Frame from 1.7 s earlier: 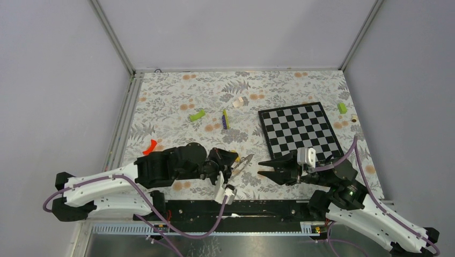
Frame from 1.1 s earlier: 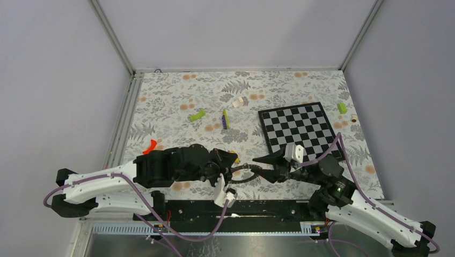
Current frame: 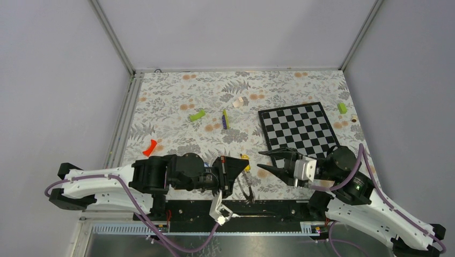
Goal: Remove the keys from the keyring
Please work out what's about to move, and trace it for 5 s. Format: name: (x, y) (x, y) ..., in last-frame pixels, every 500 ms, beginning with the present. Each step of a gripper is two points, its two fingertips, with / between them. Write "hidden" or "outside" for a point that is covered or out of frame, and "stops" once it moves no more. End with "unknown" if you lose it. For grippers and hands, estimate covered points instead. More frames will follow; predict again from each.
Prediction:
large metal keyring: (245, 187) (244, 188) (246, 189) (248, 187) (251, 187) (257, 189) (257, 182) stops
robot's left gripper: (249, 164)/(249, 164) (251, 166)/(251, 166) (252, 165)/(252, 165) (255, 164)/(255, 164) (256, 165)/(256, 165) (255, 164)/(255, 164) (256, 163)/(256, 163) stops
robot's right gripper: (256, 164)/(257, 152) (253, 167)/(253, 157) (251, 167)/(252, 159) (253, 171)/(253, 164) (253, 171)/(253, 165) (254, 169)/(255, 162) stops

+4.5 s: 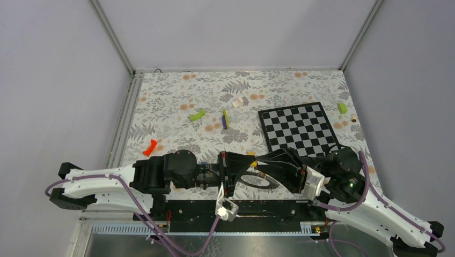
large metal keyring: (257, 180) (257, 181) (256, 183) (256, 185) (256, 185) (259, 182) (259, 178) (260, 175) stops
key with yellow tag: (252, 160) (253, 160) (253, 160) (254, 160) (257, 160) (261, 157) (263, 152) (267, 146) (270, 140) (270, 142) (269, 145)
robot's left gripper: (256, 161)/(256, 161) (258, 161)/(258, 161) (258, 160)/(258, 160) (258, 160)/(257, 160) (255, 146)/(255, 171) (229, 131)/(244, 160) (230, 136)/(247, 159) (248, 149)/(258, 172) (250, 149)/(257, 168) (259, 153)/(265, 167) (259, 152)/(265, 164)
robot's right gripper: (253, 167)/(254, 159) (254, 167)/(255, 159) (255, 163)/(255, 163) (255, 163)/(255, 163) (258, 163)/(258, 163) (262, 160)/(262, 160) (264, 154)/(264, 154) (267, 145)/(267, 145) (268, 144)/(268, 144) (269, 145)/(269, 145) (269, 150)/(269, 150)

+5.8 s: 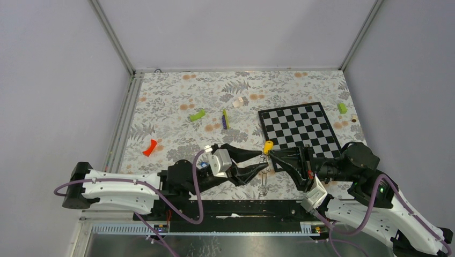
large metal keyring: (264, 177) (269, 174) (266, 174) (262, 177) (257, 186) (240, 189) (237, 189) (248, 194) (251, 191) (248, 192) (247, 192)
key with yellow tag: (268, 147) (268, 147) (269, 149) (270, 153) (265, 165) (250, 173) (244, 179) (251, 185) stops
robot's left gripper: (263, 153)/(268, 164) (265, 153)/(270, 161) (268, 159)/(268, 159) (259, 161)/(259, 161) (256, 171)/(256, 171) (242, 174)/(242, 174) (244, 179)/(244, 179) (248, 183)/(248, 183) (249, 184)/(249, 184) stops
robot's right gripper: (267, 152)/(267, 152) (267, 153)/(267, 153) (269, 154)/(269, 154) (269, 157)/(269, 157) (267, 170)/(267, 170) (273, 177)/(273, 173) (267, 170)/(269, 157) (261, 179)/(259, 165) (255, 183)/(252, 169) (256, 181)/(253, 172) (254, 183)/(251, 173)

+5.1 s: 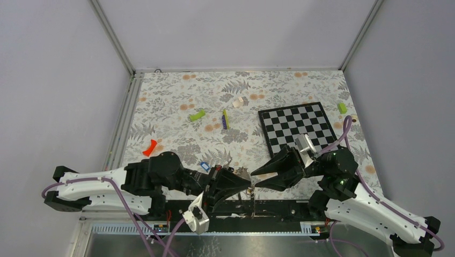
large metal keyring: (247, 192) (250, 191) (251, 189) (252, 186) (254, 185) (256, 184) (262, 181) (269, 177) (270, 170) (271, 162) (268, 165)
key with yellow tag: (251, 188) (252, 186) (252, 184) (253, 183) (256, 179) (258, 175) (264, 170) (271, 165) (274, 159) hidden hidden
robot's left gripper: (252, 187)/(252, 187) (252, 186)/(252, 186) (252, 183)/(252, 183) (251, 181)/(251, 181) (252, 179)/(252, 179) (248, 176)/(248, 181) (252, 175)/(252, 179) (249, 151)/(256, 171) (250, 148)/(258, 166) (254, 148)/(261, 163) (266, 151)/(271, 161)
robot's right gripper: (254, 184)/(250, 173) (254, 184)/(251, 175) (254, 182)/(253, 179) (256, 176)/(256, 176) (257, 170)/(257, 170) (257, 168)/(257, 168) (263, 166)/(263, 166) (271, 162)/(271, 162) (273, 154)/(273, 154) (275, 142)/(275, 142) (273, 144)/(273, 144)

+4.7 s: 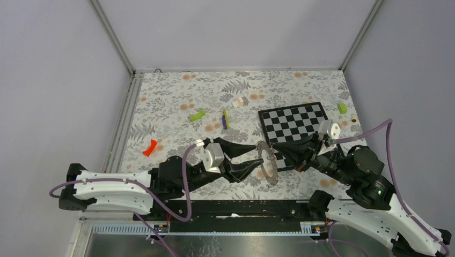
large metal keyring: (267, 163) (269, 167) (270, 171) (272, 172) (274, 169) (272, 169) (272, 169) (274, 168) (275, 167) (273, 167) (269, 169)
robot's left gripper: (257, 148)/(263, 160) (267, 150)/(271, 158) (267, 150)/(271, 157) (268, 151)/(273, 160) (270, 153)/(273, 159) (271, 154)/(274, 160) (274, 158)/(275, 160) (274, 156)/(276, 161) (276, 157)/(277, 160) (276, 158)/(276, 158) (273, 161)/(273, 161)
robot's right gripper: (272, 143)/(272, 143) (274, 148)/(274, 148) (273, 152)/(273, 152) (272, 152)/(272, 152) (273, 151)/(273, 151) stops

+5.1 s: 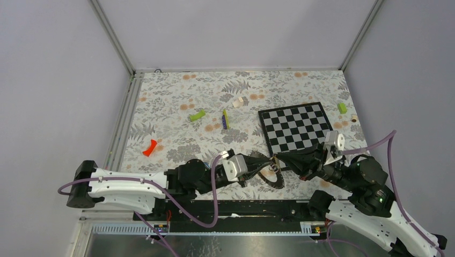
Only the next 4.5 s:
large metal keyring: (267, 170) (267, 170) (270, 167) (272, 164) (274, 165) (274, 168) (275, 169) (277, 171) (274, 172) (269, 171)

